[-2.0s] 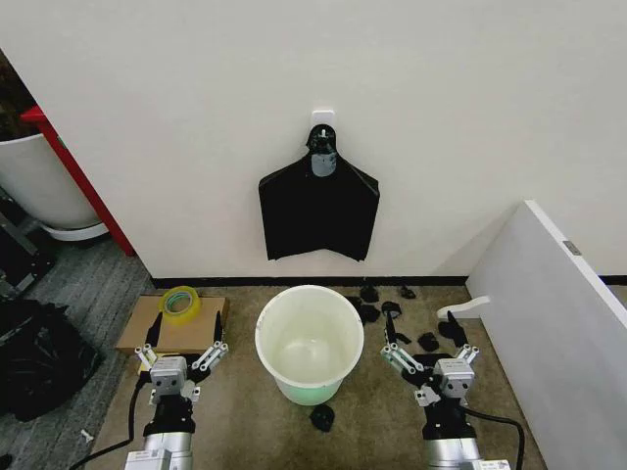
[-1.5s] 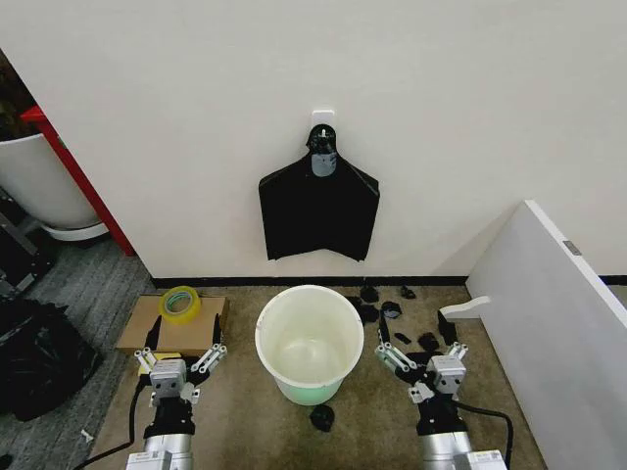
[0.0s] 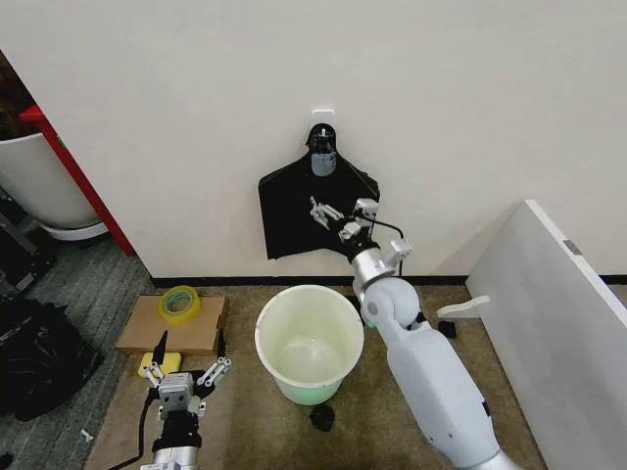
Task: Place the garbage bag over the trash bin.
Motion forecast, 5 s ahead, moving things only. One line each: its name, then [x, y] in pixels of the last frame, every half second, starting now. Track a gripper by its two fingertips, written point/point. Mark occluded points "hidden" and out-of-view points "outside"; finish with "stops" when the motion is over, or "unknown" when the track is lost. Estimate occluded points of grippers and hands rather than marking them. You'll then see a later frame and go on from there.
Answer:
black garbage bag: [319, 203] [319, 203] [320, 205] [322, 210] [323, 216] [330, 230] [330, 245] [329, 248] [325, 244] [321, 241] [316, 238]
robot's left gripper: [168, 334]/[219, 331] [162, 334]/[215, 328] [162, 335]/[215, 330] [165, 335]/[217, 331] [171, 331]/[222, 328] [172, 329]/[222, 326] [171, 332]/[221, 328] [171, 332]/[221, 328] [172, 332]/[222, 328] [200, 278]/[251, 290] [264, 243]/[307, 277]
robot's right gripper: [344, 189]/[313, 187] [334, 172]/[313, 168] [325, 166]/[321, 166] [323, 182]/[323, 182] [320, 252]/[320, 252] [329, 309]/[329, 309] [326, 347]/[325, 348] [326, 364]/[326, 364] [328, 369]/[328, 369] [353, 309]/[353, 310] [336, 311]/[336, 311]

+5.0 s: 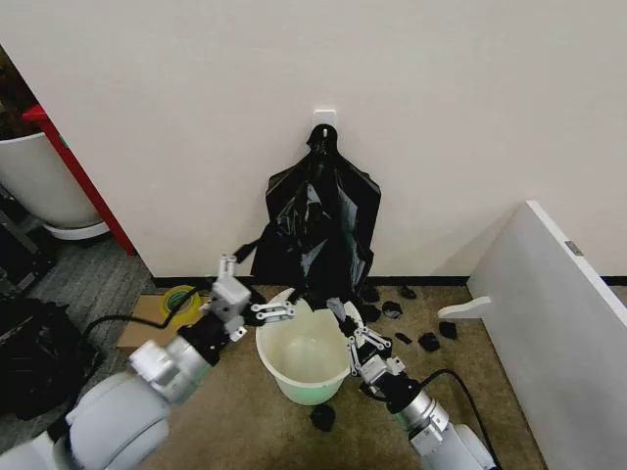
black garbage bag: [316, 238] [318, 237] [322, 237] [325, 235] [323, 232] [315, 234] [311, 237] [313, 238] [314, 239] [323, 246] [331, 282]
robot's left gripper: [264, 243]/[307, 277] [289, 230]/[327, 264] [295, 241]/[321, 264] [308, 249]/[315, 255] [288, 244]/[288, 244] [285, 233]/[285, 234] [284, 235]/[284, 235] [281, 237]/[281, 237] [280, 241]/[281, 242] [286, 250]/[286, 250] [298, 276]/[298, 276]
robot's right gripper: [336, 311]/[336, 311] [337, 309]/[337, 309] [340, 306]/[340, 306] [342, 304]/[342, 304] [352, 294]/[352, 294] [366, 295]/[348, 306] [380, 253]/[347, 261] [356, 242]/[331, 244] [356, 240]/[349, 240] [371, 243]/[370, 243] [369, 260]/[369, 260]

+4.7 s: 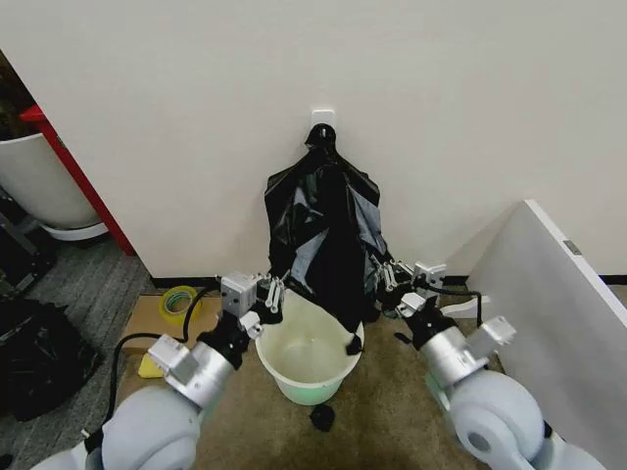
black garbage bag: [327, 251] [333, 304] [329, 298] [318, 291] [317, 312] [316, 325] [314, 338] [311, 352] stops
robot's left gripper: [292, 258]/[292, 258] [297, 275]/[297, 275] [291, 252]/[291, 252] [285, 270]/[285, 270] [279, 292]/[279, 293] [268, 337]/[269, 337] [258, 350]/[258, 350] [250, 373]/[250, 373] [245, 369]/[245, 369] [243, 358]/[244, 358] [235, 356]/[242, 357]
robot's right gripper: [369, 243]/[369, 243] [367, 268]/[367, 268] [358, 243]/[358, 243] [349, 268]/[349, 268] [360, 311]/[360, 311] [369, 336]/[369, 336] [374, 357]/[374, 357] [370, 368]/[370, 368] [368, 364]/[368, 364] [370, 359]/[370, 359] [375, 362]/[369, 362]

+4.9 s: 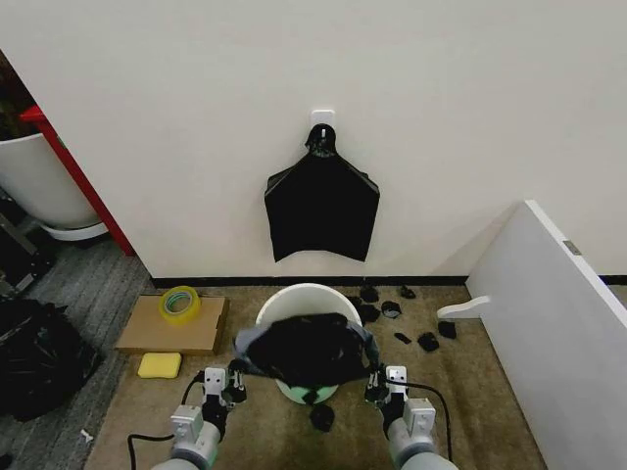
black garbage bag: [307, 352] [309, 354] [310, 354] [310, 354] [310, 354] [310, 354] [303, 355] [297, 356] [293, 354] [296, 344] [300, 333]
pale green trash bin: [309, 342] [309, 343] [309, 343] [309, 343] [309, 343] [309, 343] [304, 343] [300, 343] [299, 341] [309, 334] [318, 326]
robot's left gripper: [241, 356]/[243, 356] [214, 358]/[240, 360] [189, 339]/[231, 339] [174, 332]/[221, 332] [178, 352]/[228, 354] [171, 365]/[222, 365] [177, 366]/[228, 366] [176, 365]/[226, 363] [175, 366]/[226, 363] [181, 359]/[231, 357] [188, 359]/[237, 358]
robot's right gripper: [372, 359]/[371, 359] [390, 370]/[366, 371] [412, 369]/[370, 371] [412, 305]/[375, 318] [370, 278]/[347, 294] [340, 287]/[321, 307] [318, 288]/[305, 303] [312, 295]/[309, 298] [316, 293]/[315, 293] [354, 284]/[354, 285] [366, 305]/[366, 305]

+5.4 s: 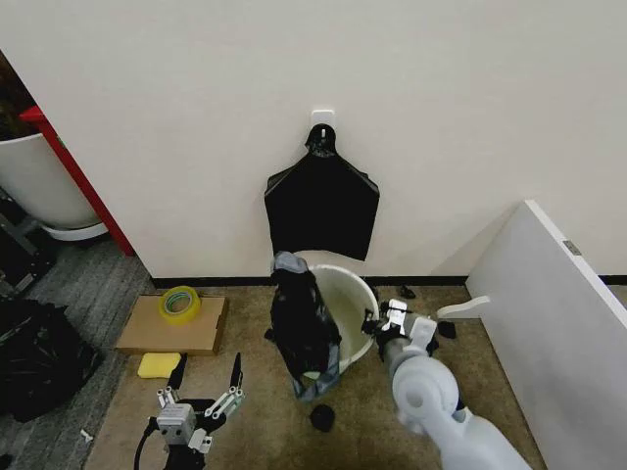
pale green trash bin: [326, 320] [324, 327] [321, 333] stops
robot's left gripper: [187, 357]/[236, 356] [188, 355]/[237, 354] [193, 355]/[242, 354] [196, 355]/[244, 355] [201, 356]/[248, 354] [203, 352]/[249, 350] [209, 351]/[254, 348] [238, 334]/[280, 335] [243, 330]/[280, 331] [247, 322]/[283, 322] [262, 330]/[295, 329]
robot's right gripper: [367, 311]/[367, 311] [360, 323]/[360, 323] [382, 318]/[364, 313] [391, 277]/[360, 279] [337, 296]/[301, 310] [324, 305]/[307, 310] [323, 304]/[323, 304] [330, 305]/[330, 305] stops

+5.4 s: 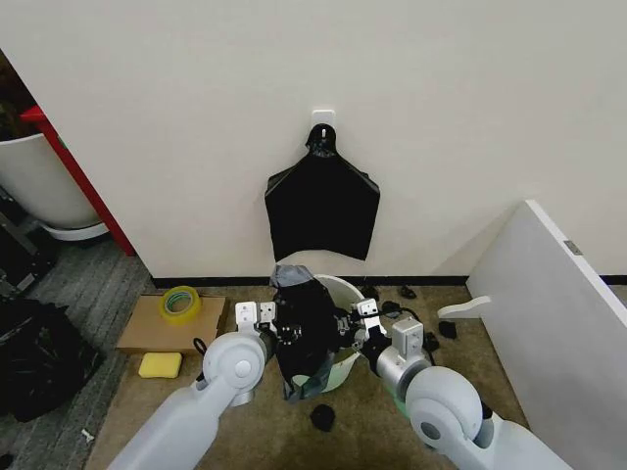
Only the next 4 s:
black garbage bag: [304, 331] [304, 330] [302, 330] [306, 316] [302, 311] [298, 309] stops
pale green trash bin: [320, 332] [321, 336] [319, 337] [316, 327] [302, 317] [293, 317] [295, 325] [297, 333] [294, 333]
robot's left gripper: [276, 332]/[299, 330] [281, 334]/[287, 334] [274, 331]/[274, 331] [267, 318]/[267, 318] [248, 321]/[248, 321] [245, 320]/[245, 320] [258, 333]/[259, 333] [249, 326]/[249, 326] [245, 326]/[245, 326]
robot's right gripper: [332, 308]/[332, 308] [333, 311]/[333, 311] [336, 308]/[336, 308] [357, 291]/[357, 291] [376, 291]/[376, 291] [382, 289]/[382, 289] [388, 287]/[387, 287] [394, 295]/[389, 296] [426, 265]/[399, 276]

